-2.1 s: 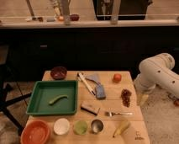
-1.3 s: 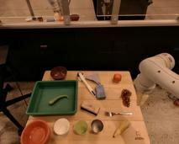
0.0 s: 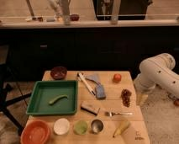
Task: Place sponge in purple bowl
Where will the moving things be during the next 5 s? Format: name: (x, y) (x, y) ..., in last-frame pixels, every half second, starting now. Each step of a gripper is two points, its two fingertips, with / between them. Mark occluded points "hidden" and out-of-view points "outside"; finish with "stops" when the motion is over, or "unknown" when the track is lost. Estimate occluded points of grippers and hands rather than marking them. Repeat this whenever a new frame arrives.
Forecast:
robot's right gripper: (138, 105)/(133, 84) (129, 107)/(130, 87) (124, 108)/(126, 88) (121, 107)/(123, 88) (119, 107)/(125, 89) (112, 104)/(121, 90) (105, 102)/(114, 89) (102, 101)/(110, 89) (100, 100)/(108, 88) (97, 100)/(105, 87) (96, 99)/(103, 87)

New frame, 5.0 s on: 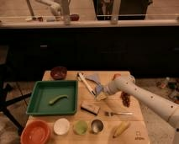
blue sponge: (100, 92) (100, 92) (100, 92) (101, 89) (97, 84) (94, 81) (93, 81) (91, 79) (88, 77) (83, 74) (77, 71)
robot's right gripper: (96, 99)/(103, 87) (97, 96)/(101, 89) (100, 93)/(101, 92) (102, 91)/(103, 90) (100, 85)/(100, 84) (95, 82)/(95, 81) (95, 82)/(95, 81) (93, 81)/(93, 80) (90, 78)/(90, 77) (86, 75)/(86, 74) (80, 72)/(79, 71)

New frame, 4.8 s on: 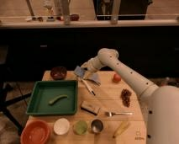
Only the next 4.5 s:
blue sponge: (80, 72) (72, 70) (72, 70) (69, 68) (64, 67) (60, 67) (58, 67) (57, 66) stops
robot's right gripper: (82, 73)/(82, 72) (75, 71)/(74, 70) (75, 71)/(75, 70) (72, 69)/(71, 68) (67, 68)/(67, 67) (62, 68)/(62, 67) (60, 67)/(60, 67) (59, 67)/(59, 66) (58, 68)/(57, 66) (60, 72)/(56, 61)

